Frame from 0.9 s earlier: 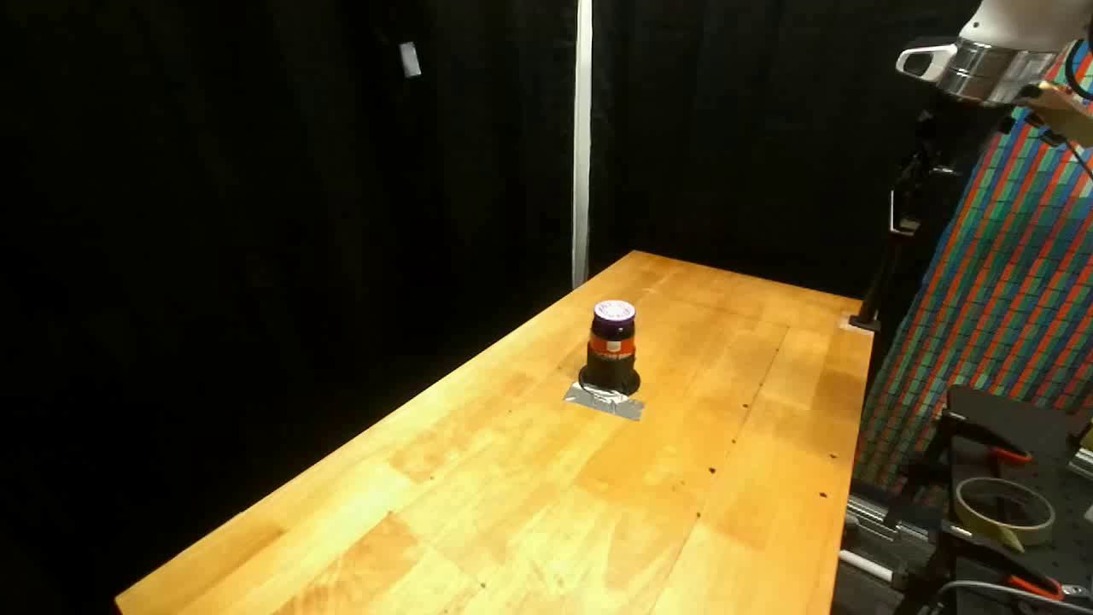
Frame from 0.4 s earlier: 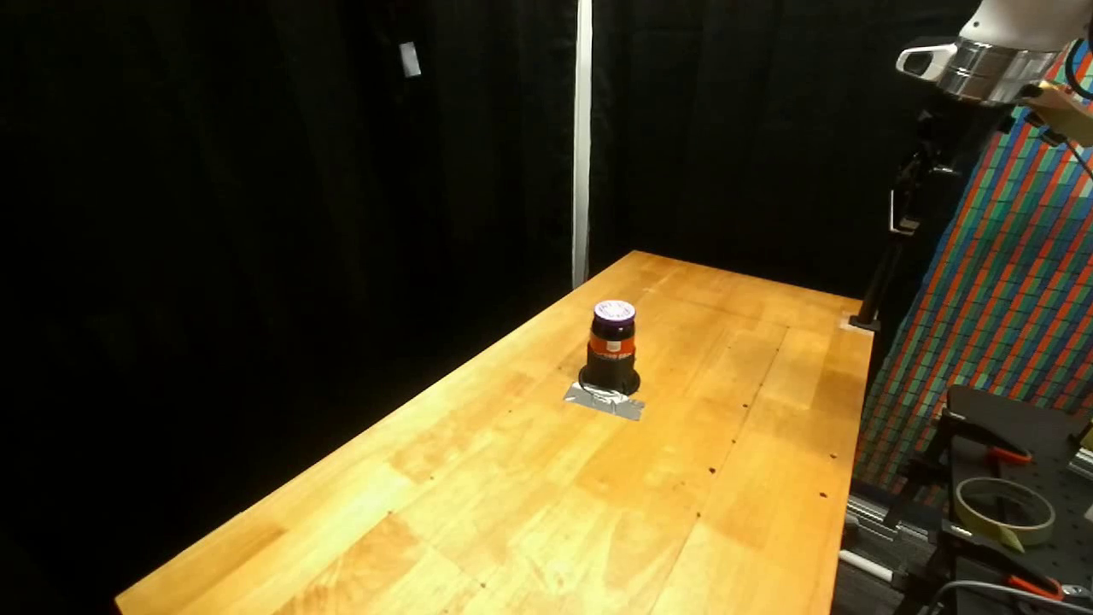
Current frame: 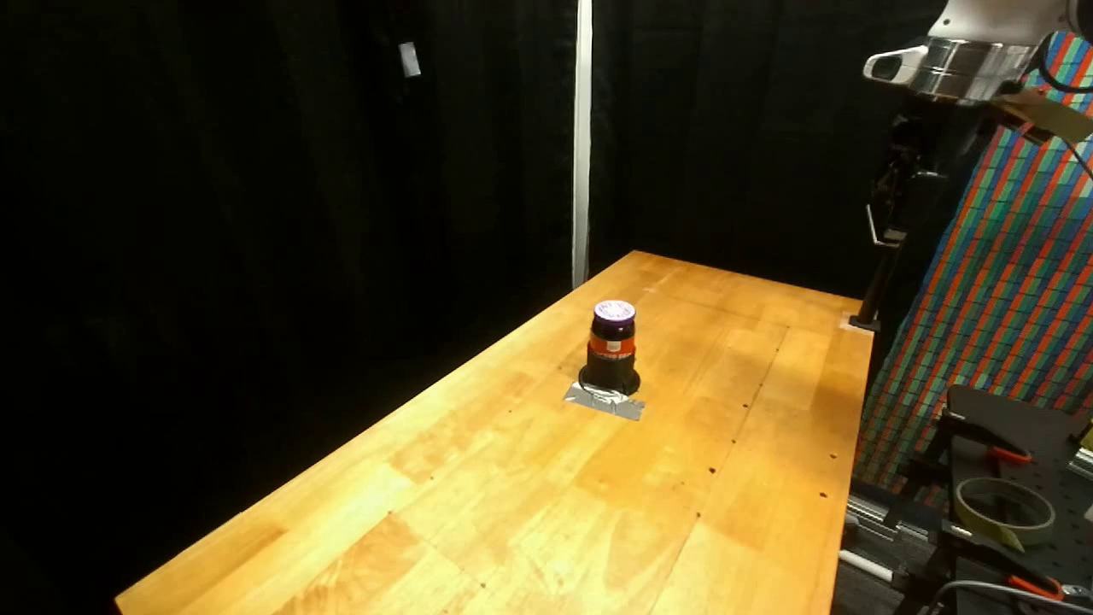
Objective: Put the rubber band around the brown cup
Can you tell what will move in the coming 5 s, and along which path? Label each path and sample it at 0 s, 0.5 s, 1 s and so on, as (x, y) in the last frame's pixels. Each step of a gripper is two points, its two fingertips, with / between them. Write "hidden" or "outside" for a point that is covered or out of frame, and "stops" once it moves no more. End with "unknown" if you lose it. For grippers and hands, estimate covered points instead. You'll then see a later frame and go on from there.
thin rubber band: (880, 236) (777, 266) (684, 283) (627, 296) (605, 308) (600, 315) (606, 317) (612, 319) (620, 322) stops
gripper: (867, 224)/(877, 253) (777, 258)/(780, 278) (687, 274)/(673, 296) (640, 279)/(624, 304) (613, 294)/(595, 319) (608, 304)/(590, 329) (609, 311)/(592, 337) (620, 314)/(605, 336) (648, 324)/(637, 343) (656, 338)/(651, 349) (652, 326)/(650, 330)

